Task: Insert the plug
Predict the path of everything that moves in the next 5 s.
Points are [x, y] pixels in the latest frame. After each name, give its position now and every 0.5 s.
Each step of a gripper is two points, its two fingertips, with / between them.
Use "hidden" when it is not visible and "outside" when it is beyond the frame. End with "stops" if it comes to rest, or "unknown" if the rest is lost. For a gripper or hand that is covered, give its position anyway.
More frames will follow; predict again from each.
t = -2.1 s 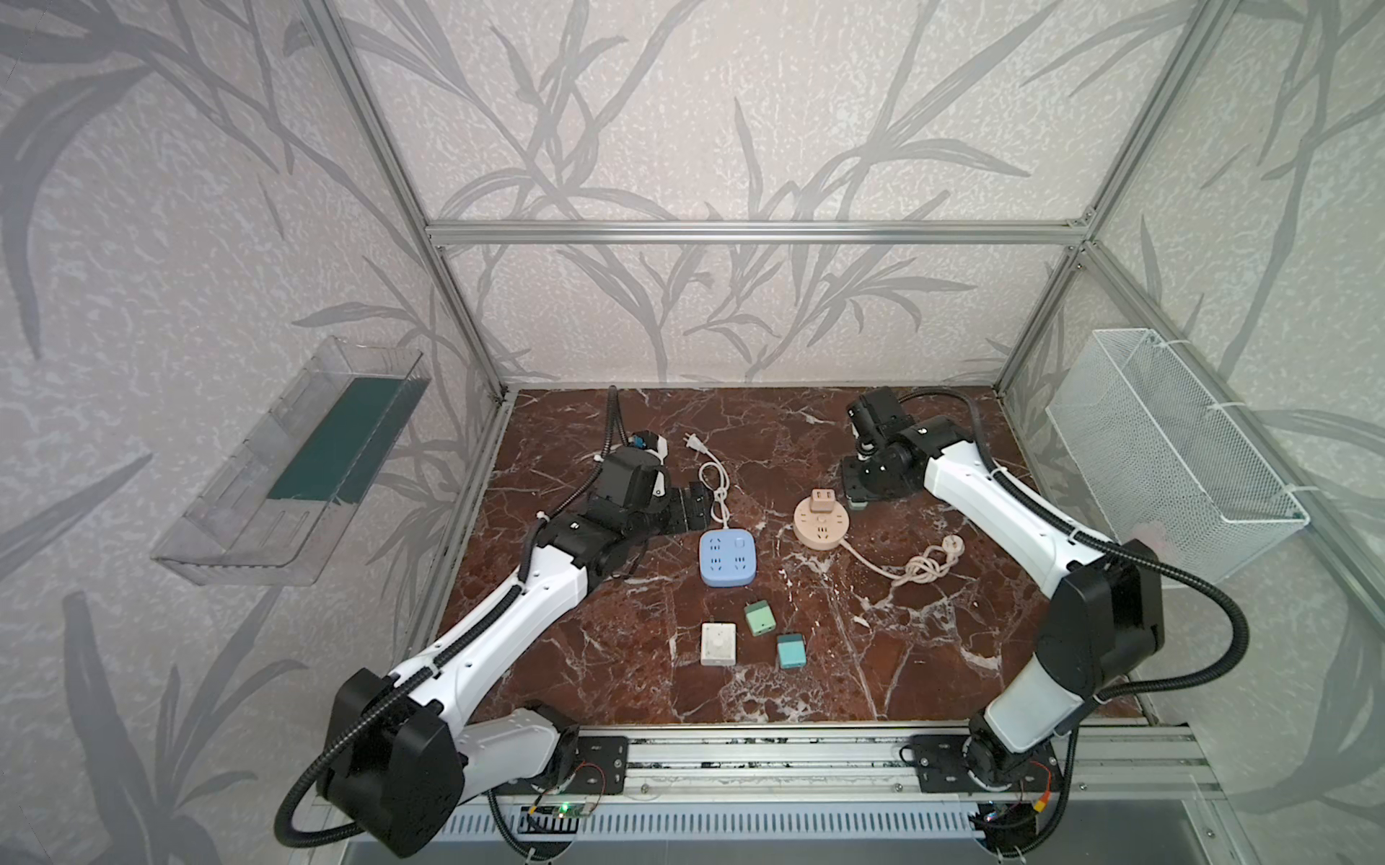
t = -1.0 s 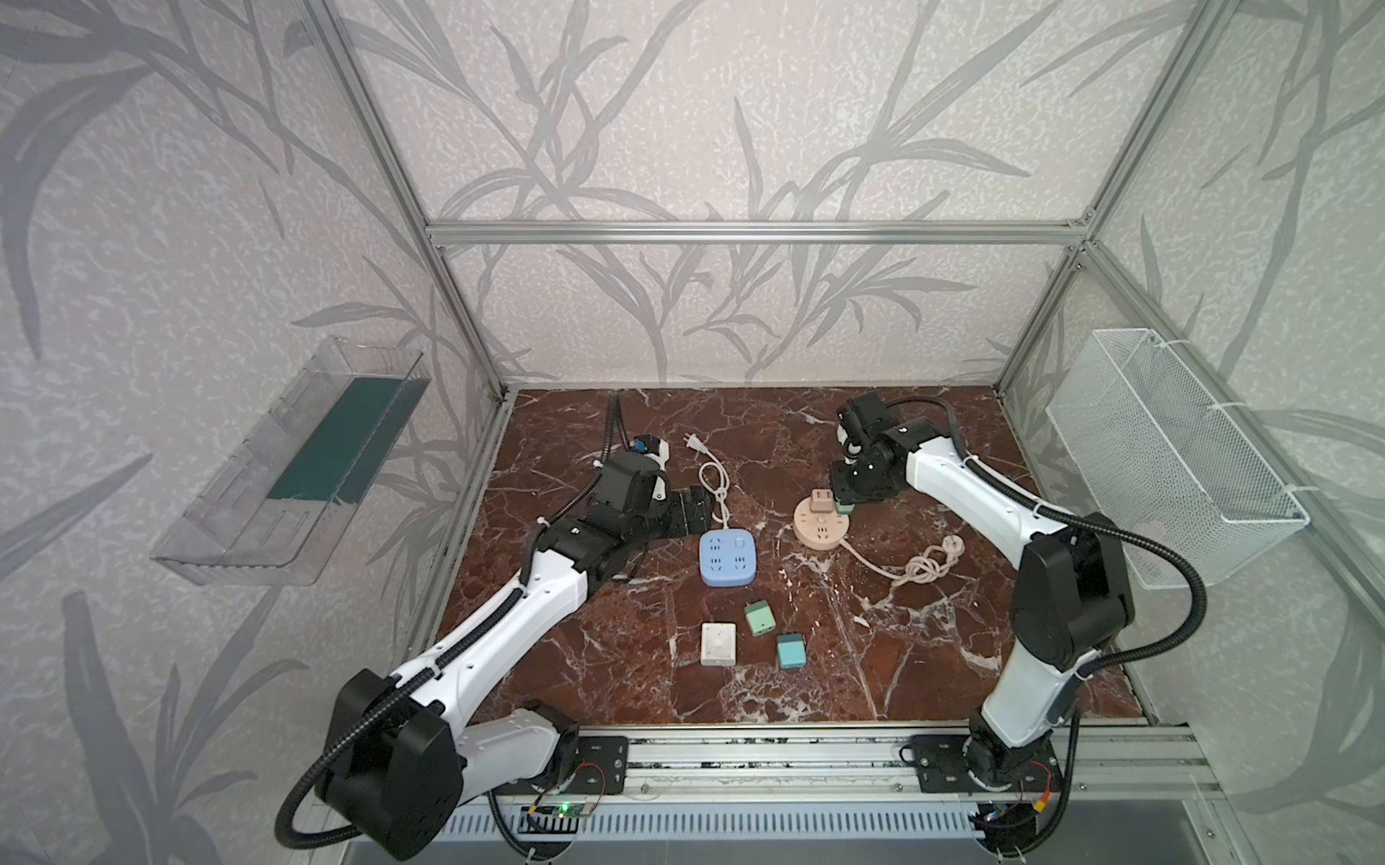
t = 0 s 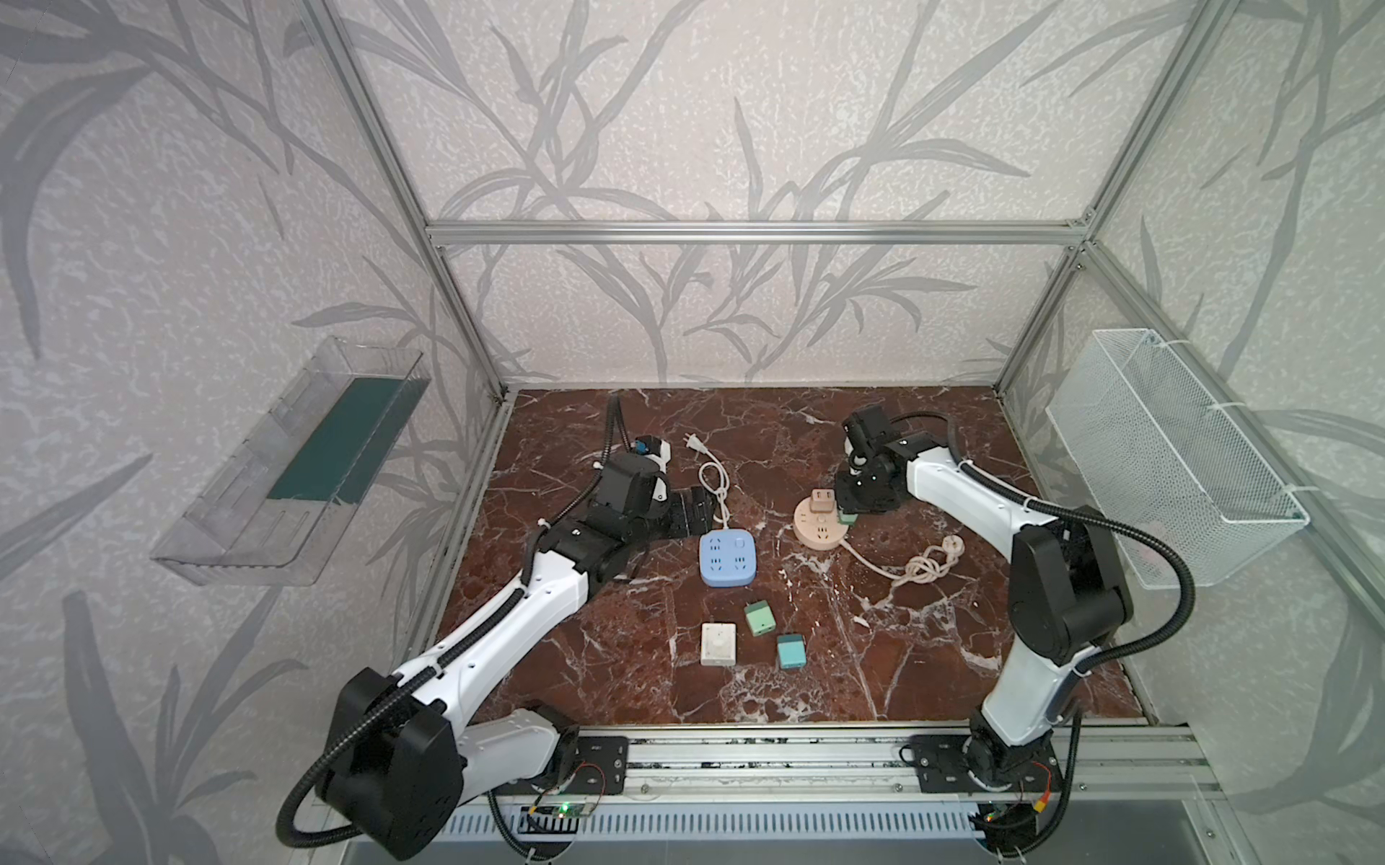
robot's left gripper: [668, 503]/[715, 500] [669, 504]/[716, 500] [670, 506]/[717, 501] [671, 508]/[717, 503] [674, 510]/[720, 506] [675, 511]/[721, 506] [676, 512]/[722, 507] [673, 511]/[719, 505] [678, 536]/[720, 532] [671, 594]/[715, 590] [669, 594]/[714, 589]
robot's right gripper: [843, 503]/[855, 503] [842, 503]/[854, 504] [841, 505]/[854, 505] [839, 512]/[851, 511] [837, 518]/[849, 517] [835, 521]/[847, 520] [834, 520]/[847, 520] [832, 526]/[856, 527] [825, 568]/[848, 565] [806, 642]/[842, 630] [782, 663]/[817, 653]

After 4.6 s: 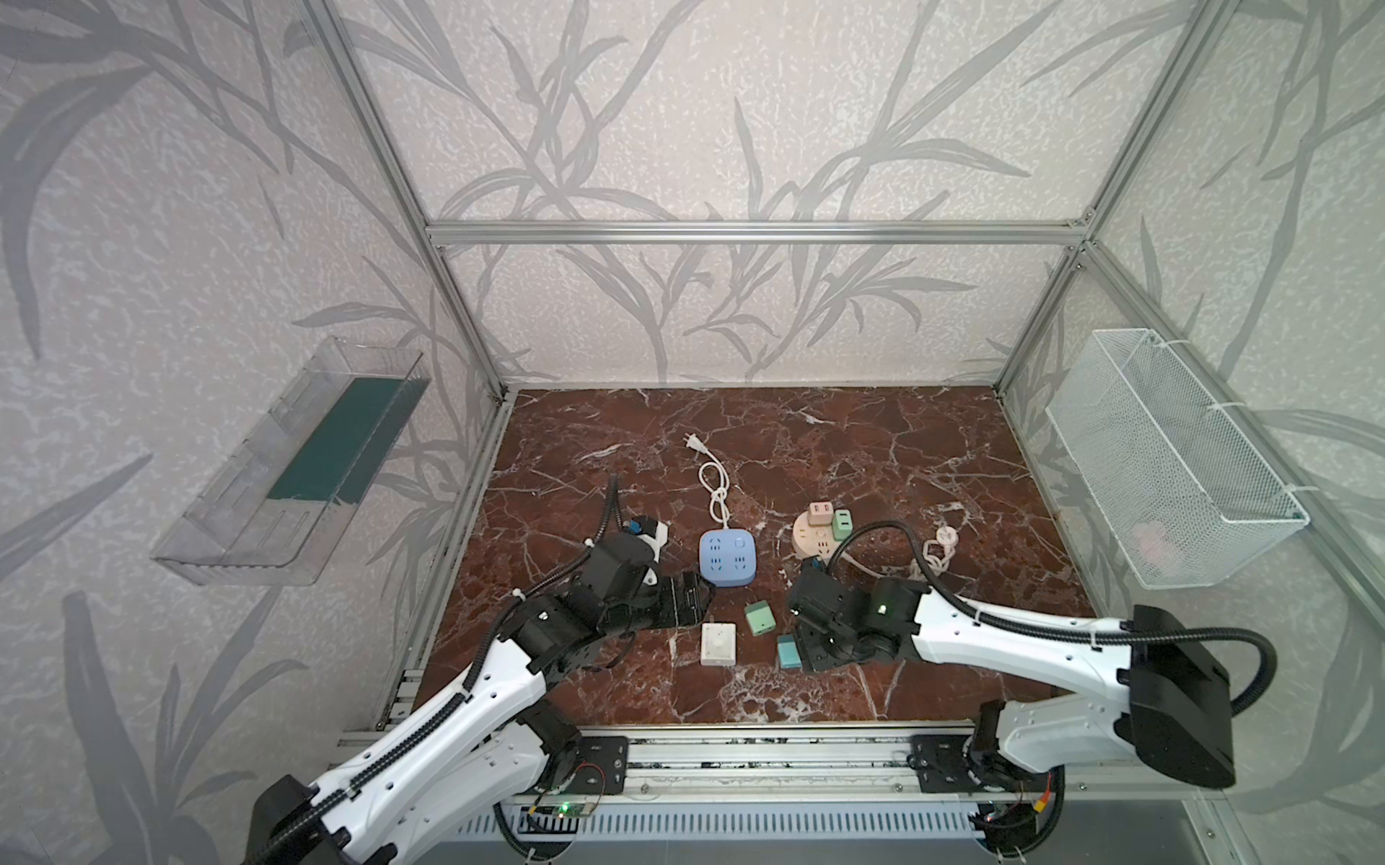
teal plug adapter: [790, 649] hidden hidden hidden hidden hidden hidden hidden hidden [792, 599] [771, 584]
robot's left gripper: [670, 595]/[714, 590] [670, 594]/[714, 588] [672, 592]/[716, 586] [675, 592]/[719, 587] [679, 594]/[722, 589] [681, 593]/[724, 587] [681, 592]/[724, 587] [681, 593]/[724, 587] [682, 592]/[724, 588] [719, 582]/[749, 579] [742, 575]/[764, 572]
robot's right gripper: [800, 650]/[836, 639] [780, 663]/[814, 654] [784, 662]/[808, 655] [787, 660]/[808, 654] [789, 659]/[810, 652] [786, 657]/[807, 650] [784, 656]/[805, 649] [783, 655]/[804, 648] [799, 645]/[820, 636] [788, 620]/[806, 605] [763, 603]/[780, 586]

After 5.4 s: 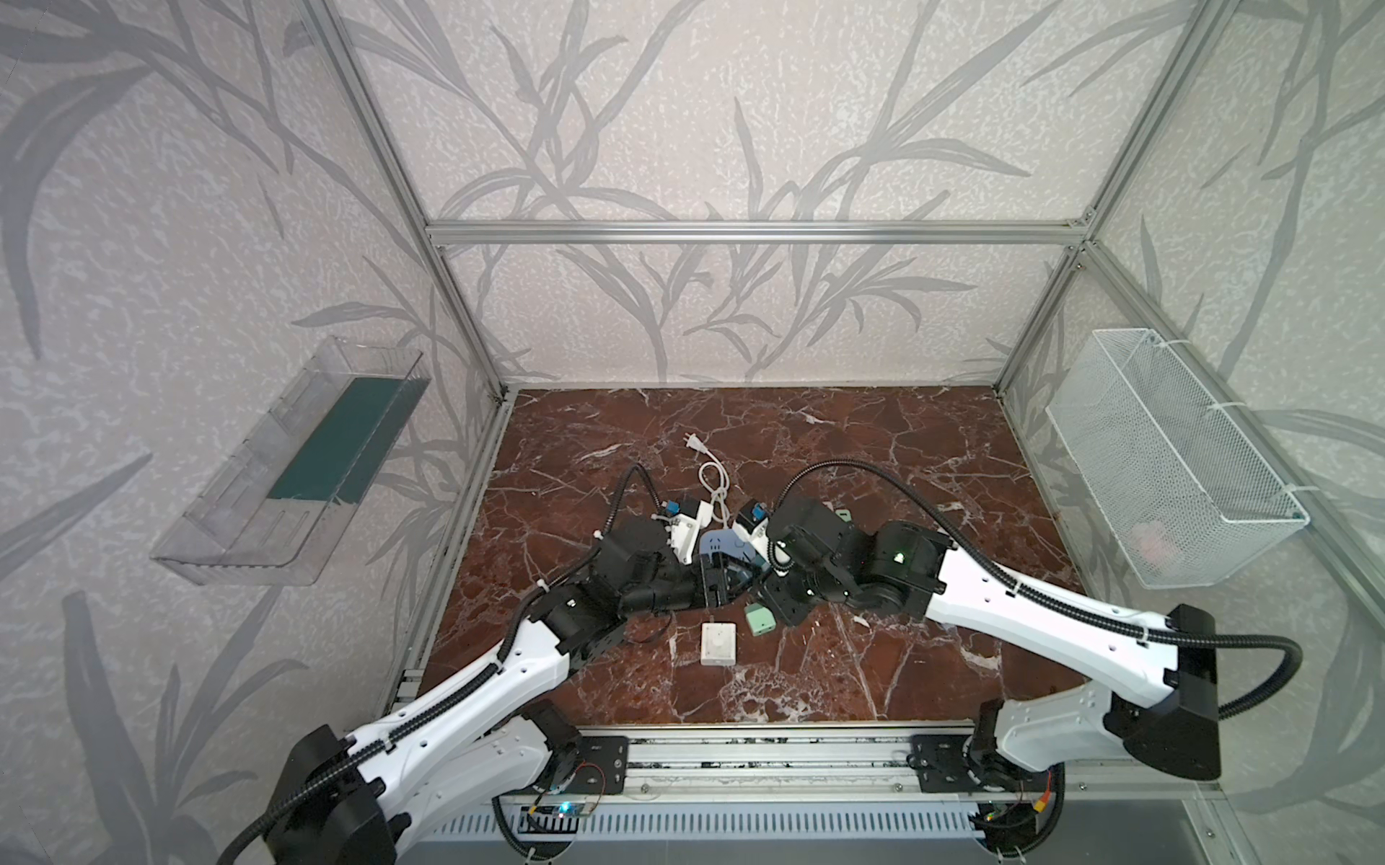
teal plug adapter: [760, 580] [751, 577] [747, 573] [726, 510] [729, 480] [733, 472] [736, 465] [752, 483] [792, 496] [810, 502] [810, 502]
robot's left gripper: [743, 578]/[761, 575] [754, 574]/[755, 574] [747, 562]/[751, 561] [716, 504]/[720, 501] [718, 477]/[719, 474] [723, 472]/[724, 468] [725, 469]/[726, 466] [733, 479]/[744, 459] [693, 485]/[714, 460] [669, 499]/[707, 483] [649, 519]/[693, 507]
robot's right gripper: [754, 593]/[770, 576] [749, 595]/[765, 578] [751, 572]/[776, 554] [756, 528]/[778, 528] [735, 489]/[740, 494] [734, 481]/[737, 485] [734, 472]/[735, 475] [748, 485]/[751, 489] [791, 501]/[797, 505] [809, 507]/[818, 511] [805, 503]/[816, 505]

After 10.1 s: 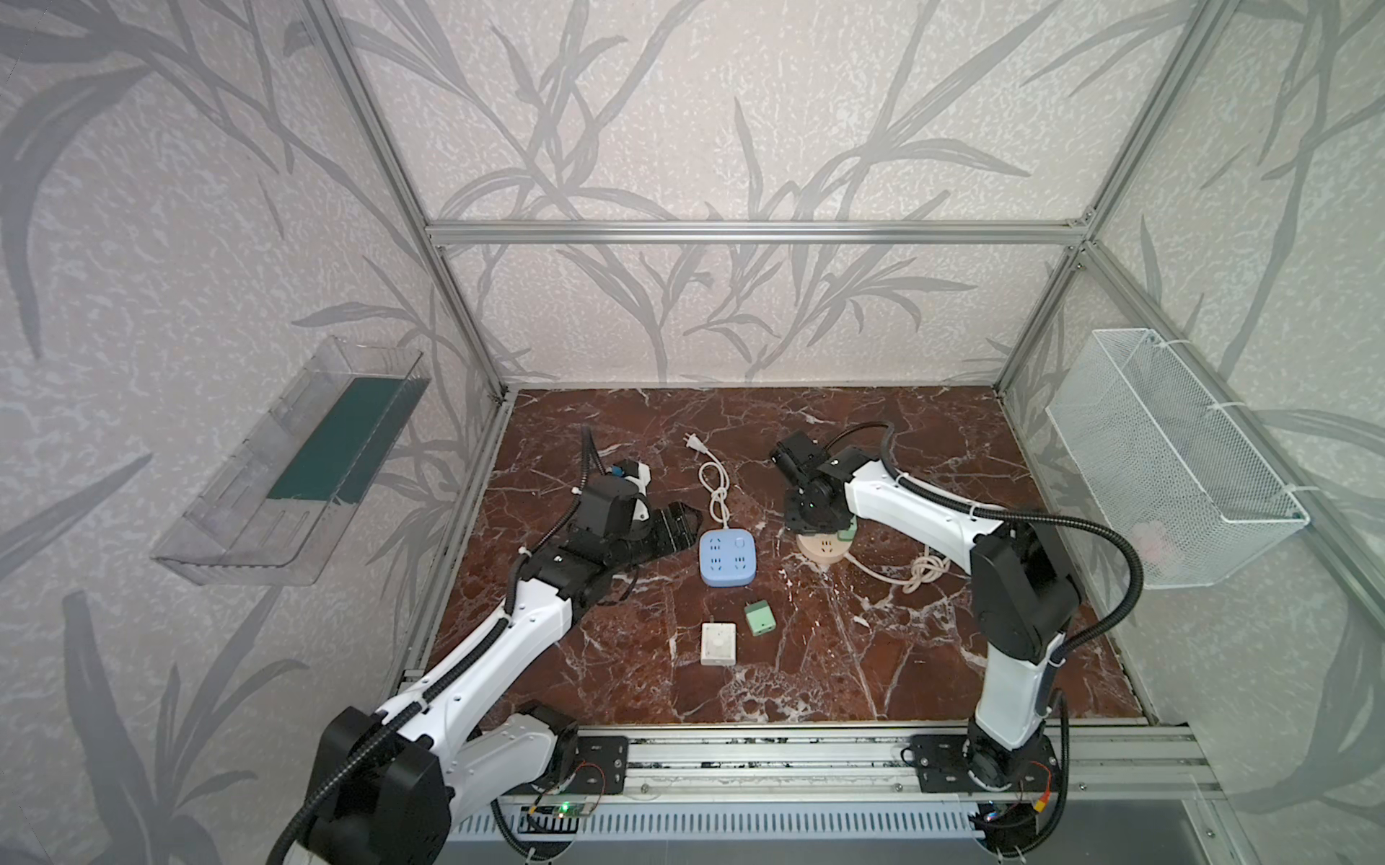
robot's left gripper: [666, 528]/[701, 516] [666, 528]/[700, 516] [666, 529]/[700, 517] [665, 528]/[699, 516] [662, 528]/[697, 516] [660, 532]/[695, 520] [651, 535]/[687, 522] [648, 542]/[686, 529] [651, 553]/[687, 540] [661, 575]/[693, 562] [664, 575]/[695, 561]
robot's right gripper: [804, 522]/[816, 522] [811, 528]/[824, 527] [811, 531]/[824, 531] [813, 536]/[826, 537] [813, 538]/[826, 538] [810, 531]/[822, 530] [797, 531]/[809, 530] [792, 538]/[817, 535] [783, 567]/[811, 560] [762, 617]/[796, 603] [752, 624]/[784, 610]

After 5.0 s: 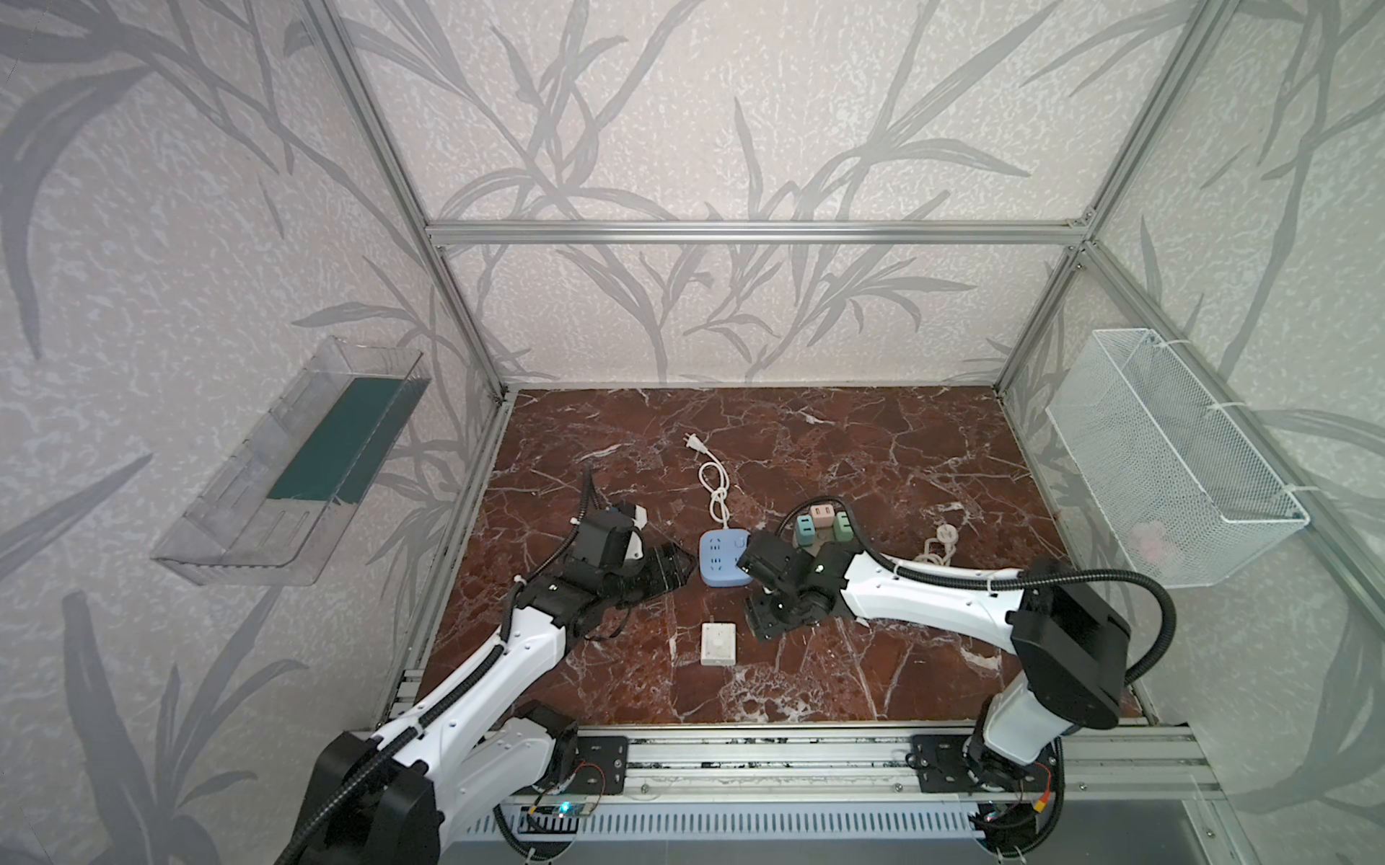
green plug adapter: hidden hidden hidden hidden hidden hidden [753, 586] [747, 582] [742, 580] [738, 571] [731, 549]
robot's left gripper: [664, 575]/[695, 561] [664, 575]/[695, 561] [666, 574]/[696, 560] [667, 572]/[697, 559] [667, 576]/[697, 563] [690, 582]/[717, 569] [711, 578]/[735, 566] [728, 577]/[744, 568] [739, 573]/[748, 568] [741, 574]/[747, 570] [722, 542]/[726, 535]
robot's right gripper: [752, 624]/[784, 610] [753, 630]/[782, 617] [751, 632]/[777, 620] [753, 631]/[775, 621] [758, 629]/[777, 619] [753, 610]/[771, 598] [750, 609]/[767, 597] [741, 599]/[758, 586] [738, 599]/[754, 586] [731, 600]/[757, 580] [763, 569]/[799, 539]

